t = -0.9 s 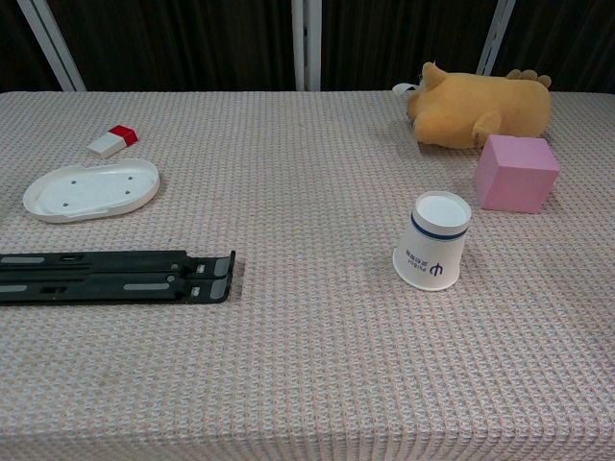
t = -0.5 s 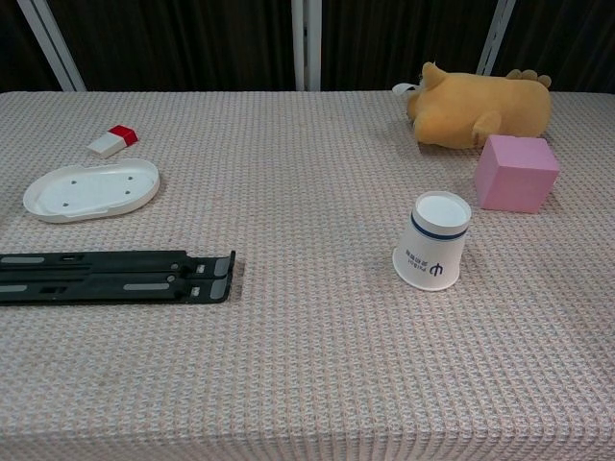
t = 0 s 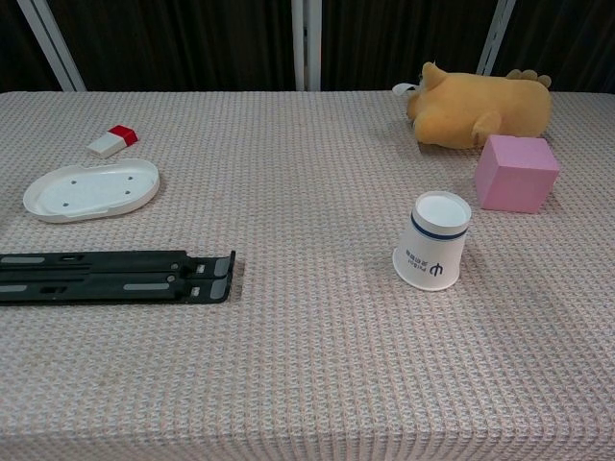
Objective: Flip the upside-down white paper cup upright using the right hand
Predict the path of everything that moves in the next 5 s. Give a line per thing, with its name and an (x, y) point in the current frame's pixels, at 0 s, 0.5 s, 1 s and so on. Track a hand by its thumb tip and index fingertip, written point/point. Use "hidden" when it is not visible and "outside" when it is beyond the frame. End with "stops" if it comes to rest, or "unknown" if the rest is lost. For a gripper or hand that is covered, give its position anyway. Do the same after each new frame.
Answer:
white paper cup: (431, 242) (431, 242) (431, 242) (426, 236) (401, 218) (357, 206) (370, 208) (369, 209) (366, 210) (357, 191) (360, 181)
right robot hand: outside (534, 227)/(437, 108) (460, 253)/(367, 156) (440, 255)/(351, 165) (412, 232)/(346, 136) (367, 210)/(349, 113) (382, 214)/(352, 118) (380, 229)/(319, 139) (370, 235)/(299, 151) (355, 211)/(312, 117) (359, 180)/(357, 98)

